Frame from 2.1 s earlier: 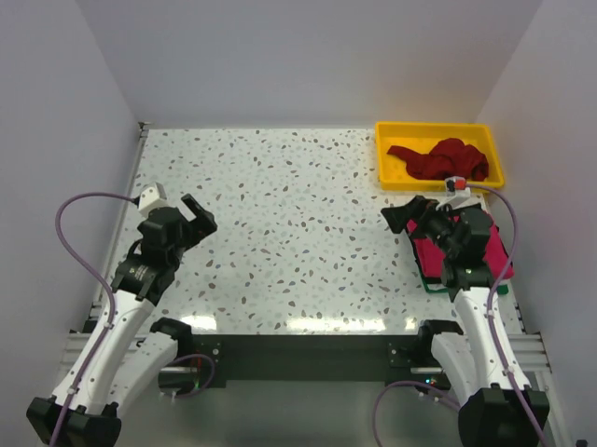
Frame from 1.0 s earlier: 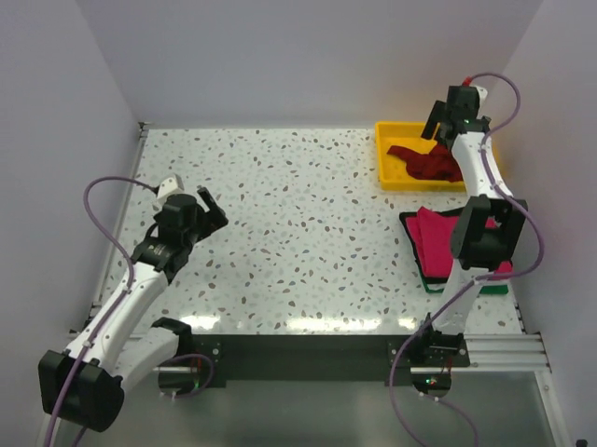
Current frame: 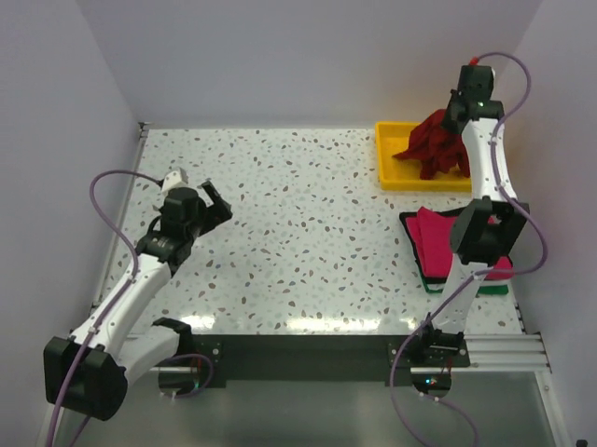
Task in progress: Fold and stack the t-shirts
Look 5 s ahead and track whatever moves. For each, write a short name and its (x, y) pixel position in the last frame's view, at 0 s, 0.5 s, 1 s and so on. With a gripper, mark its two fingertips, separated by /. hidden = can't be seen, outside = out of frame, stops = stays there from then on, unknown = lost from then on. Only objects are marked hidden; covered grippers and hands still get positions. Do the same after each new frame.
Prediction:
dark red t-shirt: (439, 146) (364, 119) (314, 221) (310, 230) (310, 230) (313, 228) (352, 249) (340, 249) (340, 249) (340, 249) (325, 229)
robot's left gripper: (200, 220)/(228, 206) (191, 223)/(219, 208) (186, 244)/(214, 228) (229, 261)/(255, 252) (230, 245)/(257, 235) (228, 242)/(255, 231) (243, 226)/(269, 217) (285, 199)/(311, 199) (301, 200)/(325, 200) (311, 200)/(311, 200) (267, 168)/(267, 168)
robot's right gripper: (451, 127)/(452, 127) (353, 85)/(354, 85) (360, 218)/(393, 215) (347, 253)/(376, 253) (316, 277)/(339, 268) (343, 250)/(343, 250) (416, 229)/(416, 229) (390, 243)/(390, 243) (387, 245)/(387, 245) (389, 246)/(389, 246) (397, 205)/(397, 205)

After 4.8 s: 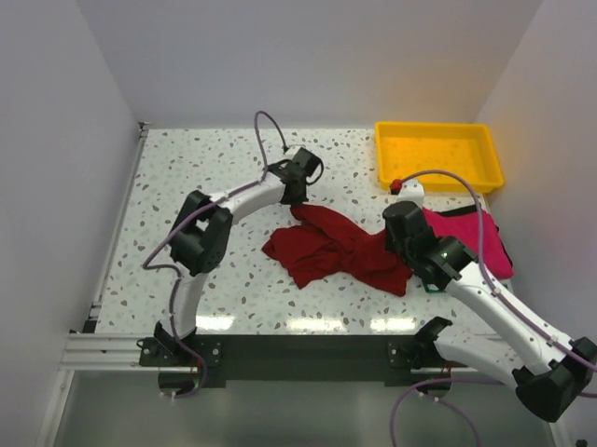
dark red t-shirt: (340, 249) (299, 190) (300, 171) (276, 187) (260, 128) (262, 138) (282, 233) (282, 246) (282, 251) (279, 247) (275, 229)
robot's left gripper: (293, 198)/(293, 198) (200, 104)/(200, 104) (104, 84)/(104, 84) (108, 82)/(108, 82) (133, 32)/(133, 32) (162, 177)/(162, 177) (181, 283)/(204, 261) (146, 245)/(167, 216) (167, 235)/(191, 215) (170, 213)/(194, 197) (181, 175)/(204, 161)
robot's right gripper: (392, 231)/(392, 231) (416, 140)/(416, 140) (458, 107)/(458, 107) (435, 82)/(435, 82) (375, 36)/(375, 36) (374, 161)/(374, 161) (353, 277)/(380, 273) (347, 241)/(374, 237) (282, 184)/(307, 176) (302, 175)/(327, 170) (313, 156)/(337, 153)

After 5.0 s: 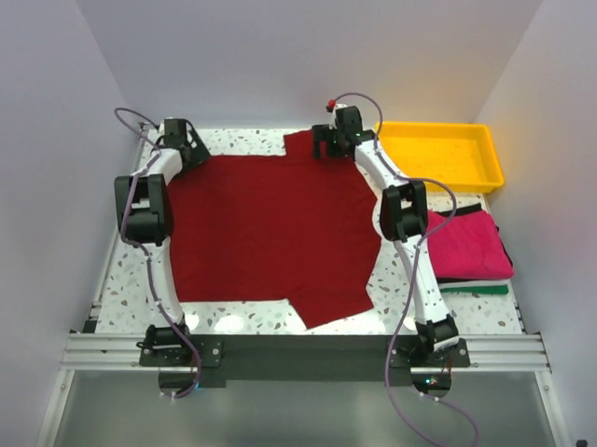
dark red t-shirt: (274, 227) (274, 215) (274, 212) (274, 212) (274, 212) (274, 212) (274, 212) (274, 212) (274, 212) (274, 213) (277, 217)
robot's left gripper: (182, 173)/(205, 159) (193, 150)/(215, 138) (151, 173)/(178, 153) (154, 273)/(173, 244) (162, 296)/(178, 272) (160, 288)/(173, 267) (161, 272)/(165, 268) (165, 266)/(165, 266) (167, 267)/(167, 267) (169, 269)/(169, 269) (168, 274)/(168, 274)
robot's right gripper: (314, 155)/(338, 152) (330, 141)/(355, 138) (318, 121)/(348, 113) (345, 201)/(375, 200) (356, 217)/(386, 218) (355, 222)/(386, 223) (353, 242)/(383, 241) (332, 302)/(359, 287) (333, 301)/(358, 290) (346, 301)/(346, 301) (351, 317)/(351, 317)

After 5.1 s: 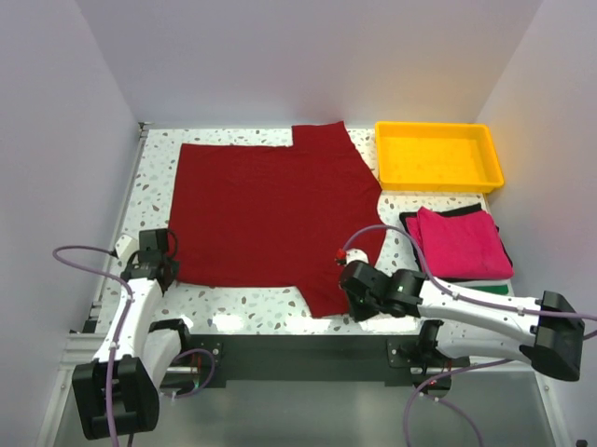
dark red t-shirt: (277, 218) (276, 207) (277, 197) (277, 192) (277, 192) (277, 192) (277, 192) (277, 192) (277, 192) (280, 197) (283, 213)
robot's left gripper: (168, 274)/(168, 274) (170, 255)/(170, 255) (172, 229)/(172, 229) (175, 219)/(175, 219) (166, 219)/(183, 195) (167, 235)/(186, 210) (166, 250)/(187, 226) (167, 251)/(188, 227) (178, 229)/(197, 206) (196, 218)/(216, 198) (197, 239)/(217, 220)
robot's right gripper: (351, 313)/(351, 313) (348, 258)/(348, 258) (351, 218)/(351, 218) (344, 190)/(344, 190) (327, 182)/(352, 177) (318, 208)/(344, 208) (305, 210)/(329, 211) (282, 173)/(304, 176) (312, 185)/(339, 185) (326, 216)/(354, 216) (338, 246)/(367, 247)

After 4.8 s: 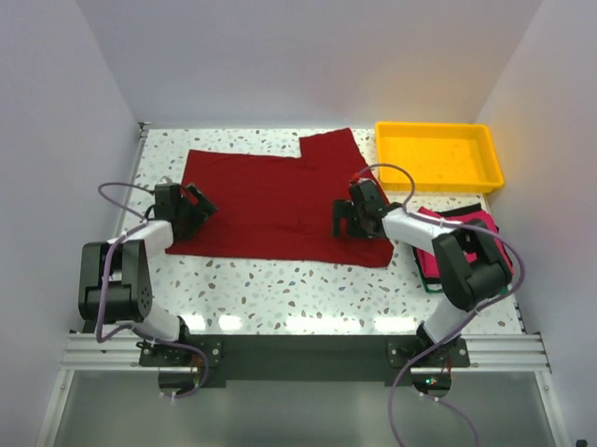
dark red t-shirt: (283, 203) (283, 230) (280, 245) stops
robot's left gripper: (197, 230)/(217, 210) (191, 262)/(212, 240) (183, 278)/(205, 255) (174, 225)/(196, 203) (169, 198)/(188, 182) (175, 198)/(183, 192) (178, 196)/(178, 196) (178, 196)/(178, 196) (178, 197)/(178, 197) (179, 197)/(179, 197) (179, 204)/(179, 204)
robot's right gripper: (335, 233)/(363, 233) (341, 267)/(371, 267) (350, 275)/(381, 275) (333, 201)/(365, 201) (324, 161)/(353, 159) (328, 164)/(356, 162) (322, 151)/(348, 147) (325, 158)/(346, 155) (331, 163)/(350, 161) (342, 162)/(342, 162) (339, 171)/(339, 171)

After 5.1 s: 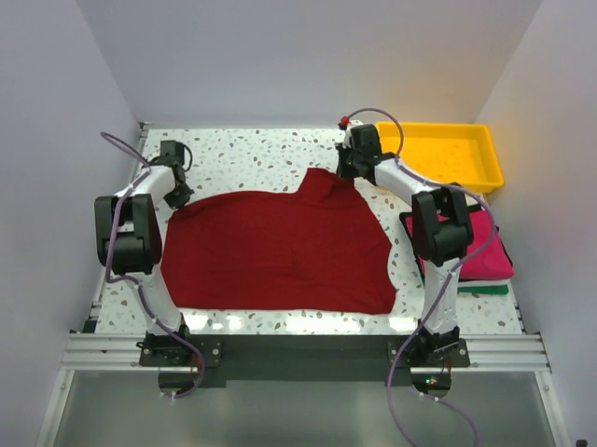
dark red t-shirt: (277, 248) (277, 254) (276, 264) stops
robot's left gripper: (179, 206)/(179, 206) (174, 216)/(174, 216) (164, 226)/(164, 226) (167, 244)/(167, 243) (156, 267)/(177, 248) (140, 249)/(162, 221) (177, 238)/(202, 217) (179, 260)/(205, 243) (174, 269)/(200, 252) stops
robot's right gripper: (339, 172)/(339, 172) (345, 197)/(345, 197) (359, 221)/(359, 221) (361, 246)/(361, 246) (358, 281)/(366, 279) (348, 271)/(375, 267) (321, 248)/(346, 245) (308, 250)/(332, 247) (305, 259)/(327, 254) (315, 251)/(334, 247) (323, 251)/(331, 249)

